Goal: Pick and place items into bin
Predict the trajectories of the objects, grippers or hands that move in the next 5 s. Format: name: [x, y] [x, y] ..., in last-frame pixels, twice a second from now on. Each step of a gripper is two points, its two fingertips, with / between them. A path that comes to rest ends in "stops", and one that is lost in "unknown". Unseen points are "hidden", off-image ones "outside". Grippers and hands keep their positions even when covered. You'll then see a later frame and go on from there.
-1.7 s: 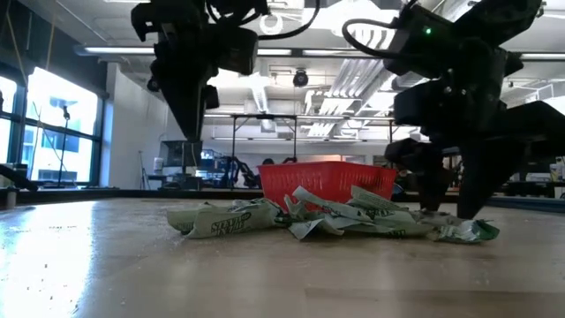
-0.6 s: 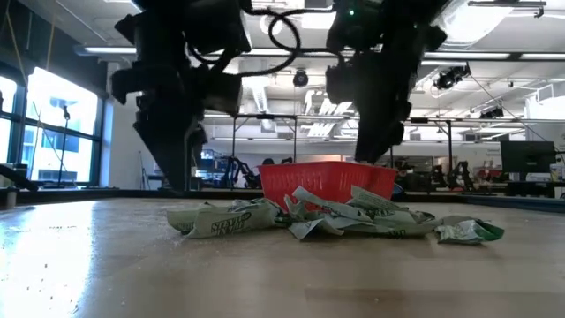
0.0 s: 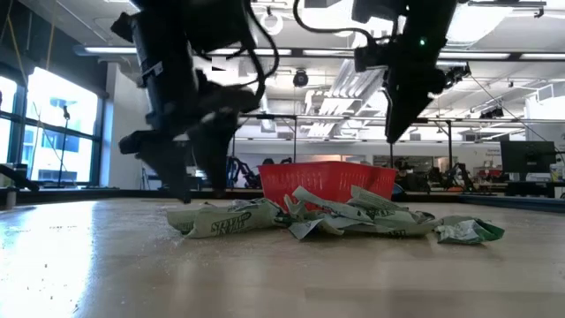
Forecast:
pale green sweetener wrapper: [241, 205] [241, 205] [241, 205] [241, 205] [241, 205] [241, 205] [258, 176] [309, 89] hidden hidden hidden
pale green sweetener wrapper: [453, 222] [453, 222] [453, 222] [453, 222] [453, 222] [453, 222] [453, 222] [453, 222] [453, 222] [445, 221] [429, 167]
robot's left gripper: [188, 204]/[225, 196] [173, 223]/[179, 224] [301, 98]/[302, 96] [317, 140]/[324, 131] [227, 169]/[249, 160] [225, 203]/[251, 197] [243, 192]/[245, 191] [336, 130]/[341, 122] [296, 102]/[310, 79] [221, 100]/[224, 91] [171, 125]/[174, 120]
robot's right gripper: [389, 143]/[387, 136] [405, 154]/[404, 146] [427, 113]/[432, 114] [465, 147]/[459, 149] [436, 146]/[436, 145] [429, 148]/[436, 149] [446, 150]/[453, 151] [461, 134]/[447, 145] [508, 217]/[453, 211] [460, 245]/[438, 238] [515, 199]/[513, 200]

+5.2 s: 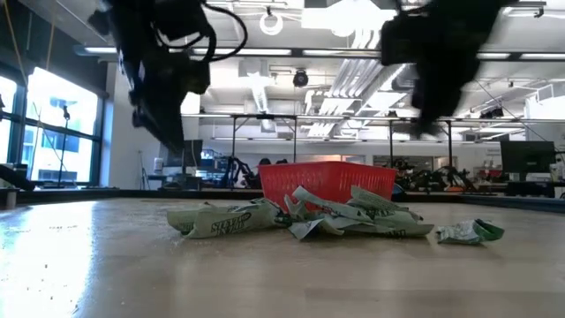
pale green sweetener wrapper: hidden hidden hidden hidden hidden hidden hidden hidden hidden [242, 206] [240, 181]
robot's left gripper: [182, 154]/[185, 150] [237, 159]/[243, 151] [268, 208]/[278, 212] [259, 205]/[260, 206] [309, 129]/[309, 124] [290, 118]/[294, 105] [238, 139]/[236, 134] [200, 189]/[199, 184] [229, 178]/[231, 173] [247, 188]/[257, 174] [247, 220]/[251, 219]
robot's right gripper: [415, 134]/[414, 135] [347, 127]/[354, 145] [394, 112]/[403, 120] [453, 128]/[449, 133] [434, 198]/[433, 207] [389, 223]/[403, 226] [418, 244]/[422, 243] [399, 138]/[400, 138] [338, 152]/[343, 156] [384, 127]/[382, 122] [405, 129]/[407, 121]

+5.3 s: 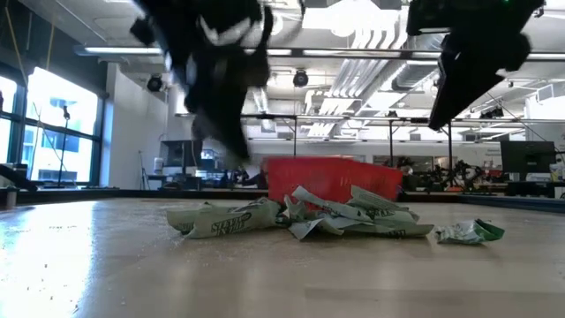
pale green sweetener wrapper: [238, 163] [308, 135] hidden hidden hidden hidden hidden hidden hidden hidden hidden
pale green sweetener wrapper: [186, 220] [186, 220] [186, 220] [186, 220] [186, 220] [186, 218] [175, 212] [199, 174] [304, 79] hidden hidden
robot's left gripper: [251, 161]/[252, 159] [325, 96]/[326, 94] [277, 133]/[286, 109] [201, 163]/[206, 137] [202, 170]/[216, 138] [158, 222]/[190, 200] [182, 253]/[209, 243] [204, 164]/[207, 162] [329, 117]/[335, 110] [256, 142]/[263, 127] [138, 170]/[131, 164]
robot's right gripper: [431, 128]/[432, 119] [434, 124]/[433, 118] [477, 131]/[449, 134] outside/[450, 167] outside/[464, 177] outside/[479, 193] outside/[489, 193] outside/[551, 199] outside/[553, 186] outside/[506, 183] [525, 233]/[438, 215]

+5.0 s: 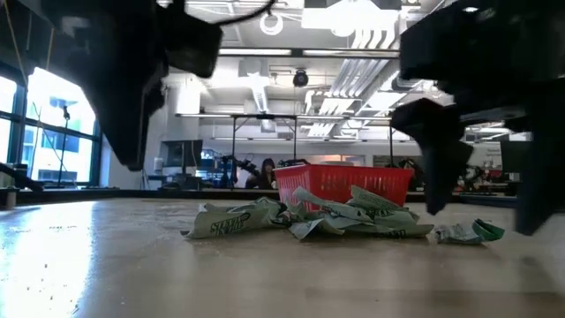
crumpled green and white wrapper: [470, 231] [470, 231] [447, 228] [437, 194] [370, 125] [360, 163] hidden hidden hidden hidden hidden
robot's left gripper: [138, 170]/[131, 164] [211, 124]/[222, 101] [199, 136]/[210, 117] [201, 129]/[211, 108] [202, 129]/[212, 107] [202, 129]/[212, 107] [202, 129]/[212, 107] [202, 129]/[212, 107] [201, 129]/[212, 107] [228, 97]/[237, 69] [171, 79]/[171, 35]
robot's right gripper: [525, 233]/[438, 215] [510, 252]/[425, 238] [478, 247]/[449, 243] [449, 205]/[447, 205] [379, 124]/[379, 124] [367, 162]/[367, 162] [357, 162]/[358, 163] [332, 142]/[350, 158] [440, 126]/[401, 147] [439, 124]/[411, 149] [450, 144]/[424, 156]

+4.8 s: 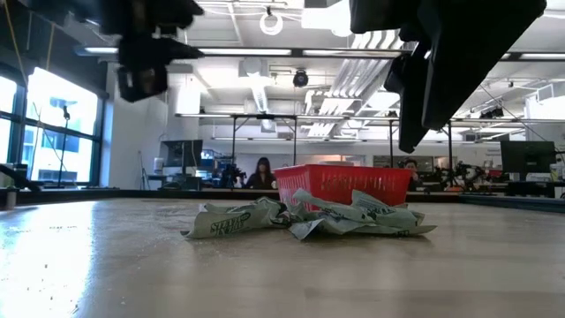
green wrapper with Stevia logo: [232, 220] [232, 220] [229, 220] [215, 222] hidden hidden hidden hidden hidden hidden hidden
pale green sweetener wrapper: [221, 212] [221, 212] [221, 212] hidden hidden [235, 216] [235, 216] [245, 216] [251, 216] [255, 216] [258, 216]
robot's left gripper: [200, 58]/[200, 10] [186, 99]/[188, 55] [242, 205]/[273, 196] [195, 238]/[219, 237] [295, 93]/[301, 89] [347, 148]/[364, 140] [256, 123]/[266, 103] [219, 211]/[204, 227] [224, 222]/[208, 225] [264, 167]/[256, 166] [269, 183]/[239, 184]
robot's right gripper: [432, 129]/[408, 150] [522, 158]/[479, 155] outside outside [522, 127]/[490, 122] [526, 87]/[500, 96] [537, 81]/[500, 91] outside/[488, 107] [518, 79]/[473, 108] [441, 92]/[429, 114] [445, 98]/[432, 118]

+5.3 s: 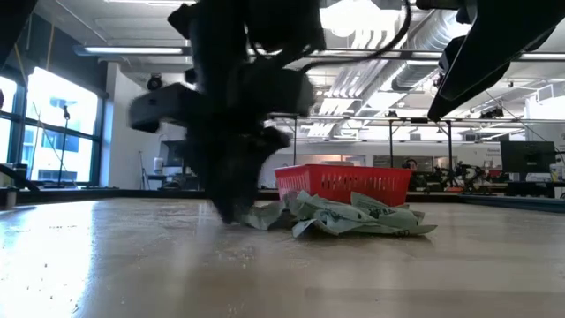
pale green sweetener wrapper: [260, 216] [237, 121] hidden hidden hidden hidden hidden hidden hidden hidden hidden
pale green sweetener wrapper: [384, 210] [384, 210] [384, 210] [384, 210] [387, 210] [399, 208] [376, 126] [459, 199] [489, 224] [499, 228] [508, 231]
long pale green wrapper: [388, 228] [388, 228] [388, 228] [388, 228] [391, 228] [402, 226] [411, 225] stops
robot's left gripper: [251, 219]/[230, 223] [183, 170]/[177, 167] [330, 132]/[332, 130] [267, 99]/[260, 81] [136, 134]/[130, 115] [111, 135]/[99, 119] [120, 134]/[105, 120] [144, 121]/[135, 105] [151, 121]/[149, 104] [148, 124]/[146, 109] [144, 127]/[142, 113]
robot's right gripper: [445, 99]/[432, 118] [426, 108]/[422, 124] [458, 109]/[469, 137] [454, 103]/[426, 128] [372, 167]/[371, 174] [382, 228]/[380, 225] [369, 148]/[369, 149] [394, 127]/[393, 132] [533, 159]/[471, 168] [527, 225]/[480, 223] [520, 254]/[510, 249]

